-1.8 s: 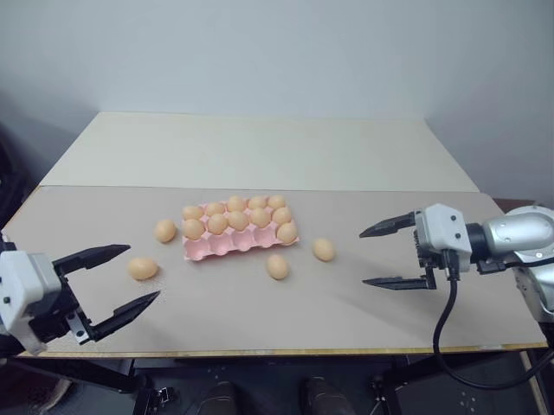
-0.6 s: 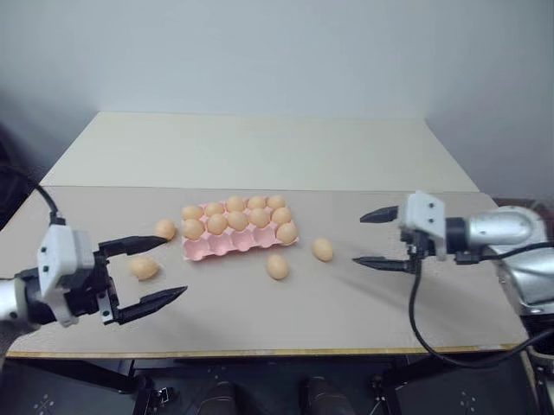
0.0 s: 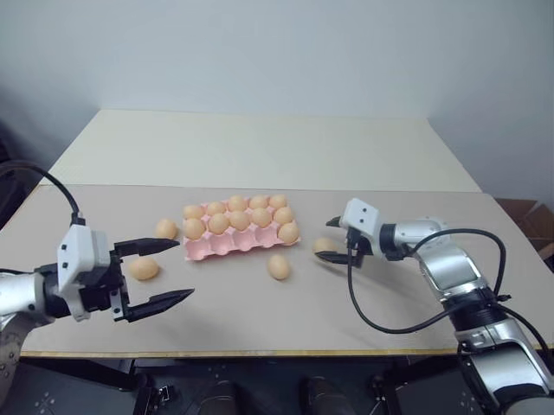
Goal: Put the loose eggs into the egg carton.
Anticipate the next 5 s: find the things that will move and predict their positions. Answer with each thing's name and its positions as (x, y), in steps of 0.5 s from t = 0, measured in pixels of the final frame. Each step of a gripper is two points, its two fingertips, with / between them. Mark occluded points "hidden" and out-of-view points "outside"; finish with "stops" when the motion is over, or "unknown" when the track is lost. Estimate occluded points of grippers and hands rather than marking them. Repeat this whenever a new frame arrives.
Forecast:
brown egg: (323, 250) (322, 249) (317, 230) (275, 225) (265, 229) (263, 235) stops
brown egg: (277, 266) (277, 266) (274, 266) (274, 266) (275, 266) (276, 266) (276, 266) (276, 266) (278, 266) (276, 267) (254, 239)
left gripper: (180, 243)/(195, 290) (179, 245)/(195, 291) (158, 256)/(175, 299) (149, 259)/(168, 301) (152, 254)/(170, 298) (157, 248)/(174, 294) (158, 254)/(174, 301) (158, 266)/(173, 312) (152, 265)/(167, 311) (151, 266)/(166, 311) (146, 270)/(163, 313)
right gripper: (325, 224)/(314, 253) (321, 236)/(312, 256) (314, 217)/(306, 238) (273, 213)/(264, 234) (295, 220)/(287, 248) (332, 229)/(326, 267) (332, 237)/(325, 275) (308, 241)/(300, 277) (285, 246)/(274, 279) (275, 253)/(265, 278) (252, 227)/(243, 248)

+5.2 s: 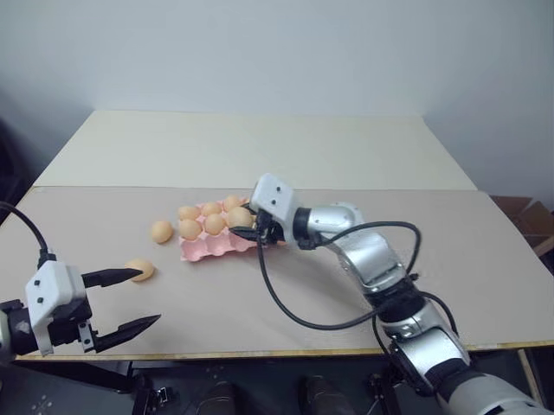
brown egg: (240, 220) (235, 235) (237, 238) (237, 239) (243, 238) stops
brown egg: (138, 270) (133, 273) (136, 272) (135, 271) (142, 268) (144, 267) (145, 266) (173, 251) (202, 236) (223, 241) (222, 242)
left gripper: (143, 272)/(161, 315) (145, 274)/(165, 316) (136, 270)/(160, 310) (119, 268)/(146, 307) (105, 252)/(139, 277) (130, 251)/(156, 268) (154, 252)/(169, 262) (184, 236)/(197, 250) (214, 219)/(224, 237) (201, 216)/(217, 243) (140, 239)/(164, 268)
right gripper: (239, 207)/(229, 229) (236, 217)/(222, 241) (261, 217)/(251, 254) (295, 243)/(294, 287) (294, 244)/(291, 290) (296, 242)/(291, 286) (303, 239)/(294, 282) (307, 236)/(294, 278) (310, 233)/(294, 274) (311, 233)/(295, 275) (306, 239)/(297, 284)

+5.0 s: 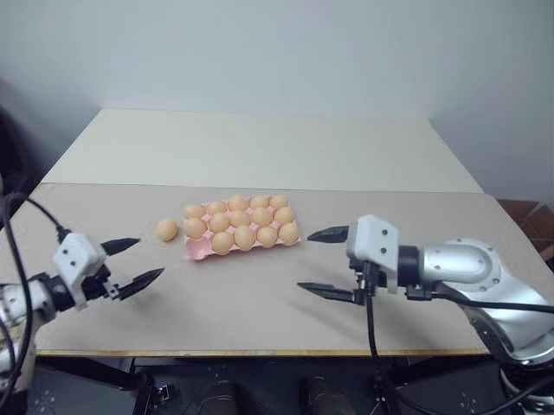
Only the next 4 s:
brown egg: (167, 229) (168, 229) (171, 227) (171, 227) (162, 233) (161, 240) (192, 240) (196, 247) (196, 247)
left gripper: (140, 239)/(164, 268) (126, 238)/(154, 264) (143, 222)/(170, 240) (164, 216)/(186, 232) (166, 220)/(182, 234) (171, 227)/(182, 240) (202, 221)/(212, 244) (182, 216)/(199, 251) (155, 212)/(173, 252)
right gripper: (306, 239)/(297, 284) (307, 240)/(300, 286) (307, 238)/(300, 284) (312, 237)/(301, 281) (315, 236)/(303, 280) (316, 235)/(303, 278) (314, 233)/(300, 276) (318, 234)/(304, 277) (323, 236)/(309, 279)

